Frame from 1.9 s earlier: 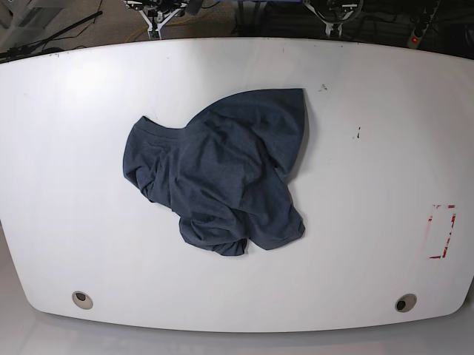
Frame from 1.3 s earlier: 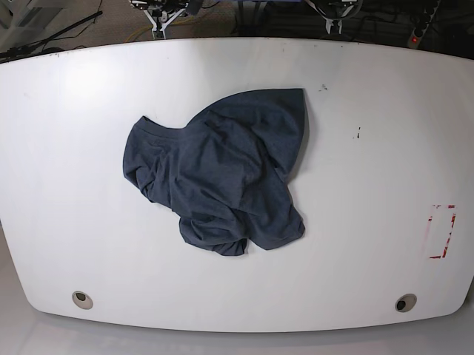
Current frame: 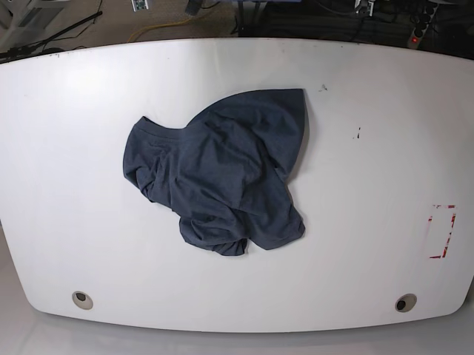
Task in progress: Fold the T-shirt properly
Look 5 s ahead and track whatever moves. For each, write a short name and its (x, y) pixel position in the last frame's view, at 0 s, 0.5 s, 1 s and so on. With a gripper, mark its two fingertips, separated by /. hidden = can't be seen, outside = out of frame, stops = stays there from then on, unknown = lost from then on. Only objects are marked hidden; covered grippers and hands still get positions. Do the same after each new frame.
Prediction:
dark blue T-shirt: (221, 169) (221, 169) (221, 169) (221, 169) (221, 169) (221, 169) (221, 169) (220, 171) (206, 182) (179, 203) (143, 240)
robot's left gripper: (365, 3)/outside (379, 14)/(354, 9) (409, 41)/(382, 38) (415, 94)/(380, 90) (391, 112)/(356, 102) (373, 108)/(339, 95) (375, 109)/(341, 95) (377, 120)/(343, 107) (381, 140)/(347, 128) (367, 142)/(333, 128) (344, 139)/(311, 123)
robot's right gripper: outside outside (146, 26)/(135, 27) (151, 71)/(137, 73) (170, 99)/(143, 104) (149, 135)/(123, 136) (148, 143)/(124, 141) (137, 146)/(136, 146) (111, 224)/(109, 224) (94, 309)/(92, 309) outside

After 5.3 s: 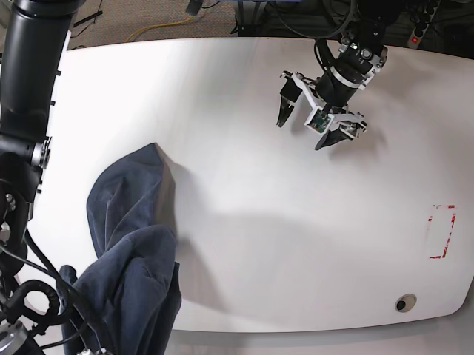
dark blue T-shirt: (130, 263) (174, 272) (187, 275) (181, 275) (181, 275) (181, 275) (180, 276) (181, 278) (199, 278) (241, 282) (271, 287)
robot's left gripper: (315, 146)/(284, 127) (281, 165)/(251, 144) (262, 173)/(233, 154) (227, 185)/(200, 167) (213, 203)/(187, 188) (192, 195)/(186, 191) (194, 196)/(194, 195) (231, 216)/(231, 215) (289, 233)/(288, 233) (362, 247)/(361, 246) (405, 264)/(404, 263)

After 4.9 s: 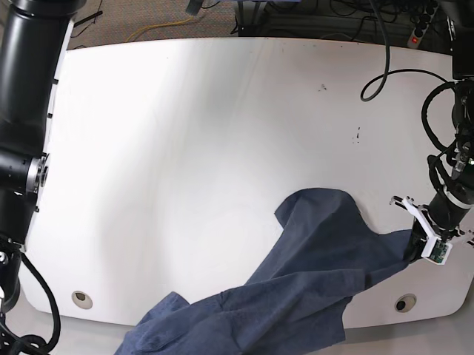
dark blue T-shirt: (285, 296) (215, 253) (206, 200) (207, 200) (207, 200) (207, 200) (208, 200) (213, 201) (222, 242) (272, 303) (227, 244)
robot's left gripper: (411, 267)/(410, 267) (387, 220)/(387, 220) (378, 164)/(377, 164) (360, 141)/(359, 141) (332, 165)/(295, 142) (314, 183)/(281, 160) (293, 163)/(289, 160) (331, 194)/(330, 193) (377, 260)/(376, 260) (449, 336)/(447, 336) (413, 261)/(412, 260)
robot's right gripper: outside (59, 342)/(58, 342) (60, 241)/(58, 242) (70, 200)/(68, 200) (69, 199)/(68, 199) (73, 198)/(71, 199) (72, 203)/(71, 203) (74, 217)/(73, 217) (52, 298)/(51, 298) outside (55, 281)/(54, 281)

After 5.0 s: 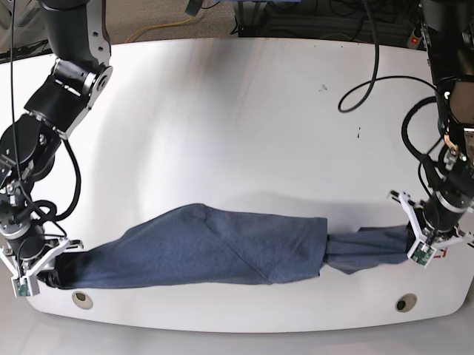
dark blue T-shirt: (226, 249) (247, 176) (262, 155) (262, 153) (259, 152) (257, 152) (258, 154) (258, 152) (256, 150) (238, 188) (241, 249)
robot's left gripper: (417, 269)/(415, 268) (385, 177)/(384, 176) (382, 137)/(381, 136) (381, 136)/(380, 136) (381, 137)/(380, 136) (381, 137)/(380, 136) (380, 137)/(379, 136) (380, 137)/(379, 136) (384, 160)/(383, 160) (387, 213)/(386, 213) (405, 262)/(404, 261)
robot's right gripper: (54, 288)/(52, 288) (67, 200)/(66, 200) (82, 154)/(71, 154) (109, 132)/(75, 131) (171, 97)/(139, 104) (184, 83)/(152, 91) (204, 99)/(175, 108) (200, 106)/(199, 106) (170, 105)/(169, 105) (108, 189)/(107, 190) (78, 284)/(77, 284)

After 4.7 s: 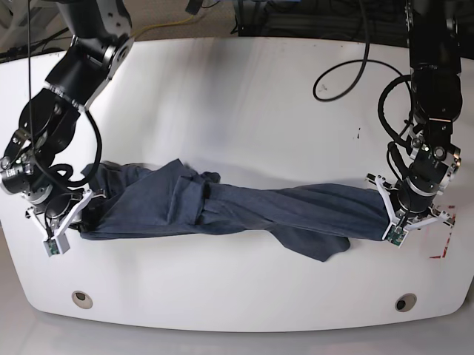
dark blue T-shirt: (226, 209) (253, 284) (226, 272) (247, 217) (255, 189) (255, 174) stops
robot's left gripper: (395, 234)/(393, 234) (423, 300)/(421, 300) (428, 271)/(427, 270) (392, 170)/(391, 169) (390, 111)/(389, 111) (387, 105)/(367, 88) (392, 183)/(361, 162) (393, 207)/(363, 187) (400, 215)/(371, 206) (380, 209)/(353, 204) (364, 207)/(362, 206)
robot's right gripper: (89, 231)/(88, 231) (73, 335)/(72, 335) (73, 303)/(72, 303) (98, 198)/(97, 198) (103, 149)/(102, 149) (115, 133)/(114, 134) (115, 139)/(115, 140) (115, 143)/(114, 144) stops

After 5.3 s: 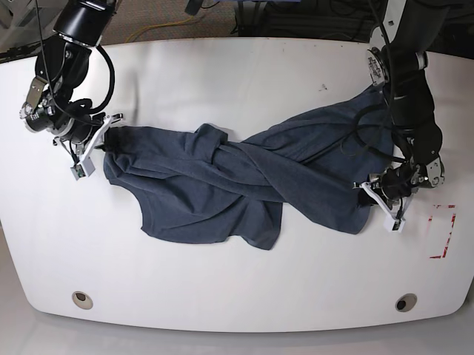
dark blue T-shirt: (259, 172) (274, 183) (276, 186) (269, 182) (265, 180) (265, 180) (267, 181) (270, 184) (273, 186) (275, 246) (278, 294)
robot's left gripper: (365, 207)/(364, 207) (387, 222)/(387, 221) (394, 212)/(393, 212) (391, 195)/(383, 193) (398, 204)/(368, 200) (392, 209)/(366, 210) (381, 203)/(356, 204) (360, 199)/(354, 198) (366, 217)/(364, 216) (398, 284)/(397, 283) (456, 349)/(454, 349)
robot's right gripper: (114, 147)/(113, 147) (106, 191)/(106, 191) (103, 200)/(102, 200) (106, 182)/(105, 182) (107, 180)/(106, 180) (109, 179)/(108, 180) (112, 179)/(111, 179) (112, 179)/(111, 179) (107, 200)/(106, 200) (82, 270)/(81, 270) (51, 354)/(50, 354)

